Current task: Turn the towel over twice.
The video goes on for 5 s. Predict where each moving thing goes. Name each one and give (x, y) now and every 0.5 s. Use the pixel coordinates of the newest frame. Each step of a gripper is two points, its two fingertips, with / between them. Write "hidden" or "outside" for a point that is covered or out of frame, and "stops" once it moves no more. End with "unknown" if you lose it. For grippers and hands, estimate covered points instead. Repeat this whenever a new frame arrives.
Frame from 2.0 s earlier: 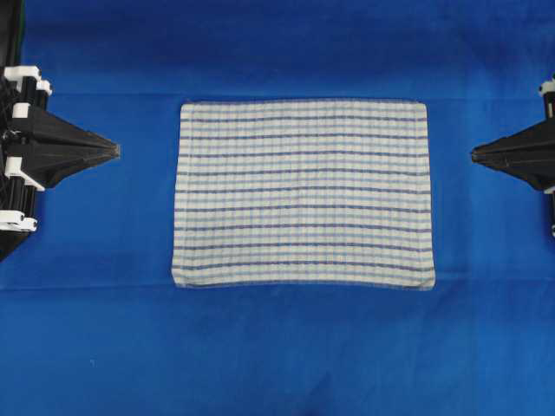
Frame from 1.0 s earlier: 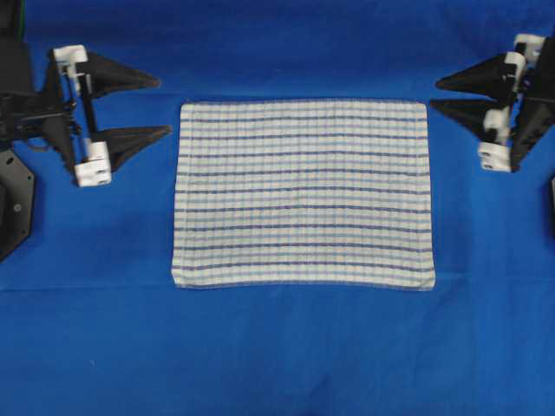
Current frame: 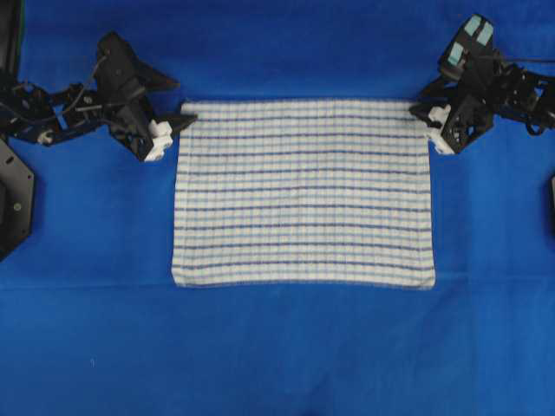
blue-striped white towel: (304, 192) (304, 190) (301, 161) (303, 105) (304, 49) (307, 43) (310, 112) (309, 171) (307, 188) (308, 193) (308, 194)
robot's left gripper: (176, 81)/(197, 119) (185, 101)/(187, 105) (181, 69)/(183, 73) outside outside outside (195, 168)/(195, 173) (189, 256)/(189, 262) (184, 269)/(183, 274) (187, 254)/(181, 290) (193, 203)/(185, 256)
robot's right gripper: (408, 119)/(429, 87) (414, 108)/(422, 96) (417, 74)/(426, 62) outside outside outside (445, 163)/(450, 150) (439, 252)/(441, 238) (435, 276)/(436, 261) (429, 291)/(432, 250) (429, 247)/(425, 192)

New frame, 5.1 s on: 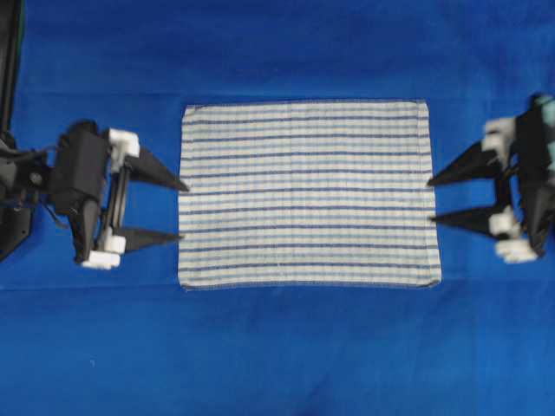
blue-striped white towel: (308, 194) (308, 194) (308, 194) (308, 194) (308, 194) (308, 192) (308, 186) (306, 148) (306, 50) (301, 18) (307, 37)
robot's left gripper: (189, 187)/(182, 241) (153, 135)/(153, 190) (152, 131)/(153, 186) (182, 86)/(196, 132) (187, 82)/(205, 120) (186, 86)/(201, 113) (192, 103)/(195, 107) (188, 54)/(191, 59) outside outside outside
robot's right gripper: (435, 229)/(432, 172) (466, 163)/(475, 108) (463, 164)/(472, 110) (450, 114)/(473, 70) (410, 116)/(433, 79) (414, 117)/(434, 85) (421, 109)/(429, 97) (425, 57)/(435, 45) outside outside outside

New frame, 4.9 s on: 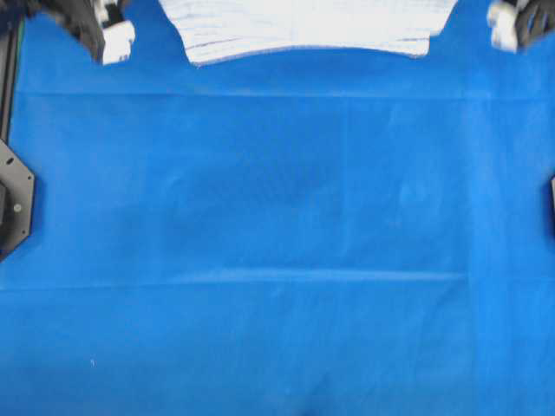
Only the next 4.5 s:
blue-striped white towel: (307, 22) (306, 107) (306, 175) (305, 180) (306, 183) stops
robot's left gripper: outside (187, 149)/(188, 155) (190, 256)/(189, 261) (187, 268)/(186, 274) (192, 245)/(186, 293) (199, 196)/(191, 251) (166, 105)/(169, 165) (154, 100)/(157, 159) (94, 107)/(98, 165) (86, 119)/(89, 174)
robot's right gripper: outside (437, 170)/(444, 156) (432, 262)/(437, 247) (432, 269)/(436, 254) (417, 286)/(428, 236) (418, 228)/(426, 168) (465, 151)/(482, 87) (470, 148)/(487, 84) (506, 144)/(524, 87) (508, 151)/(522, 98)

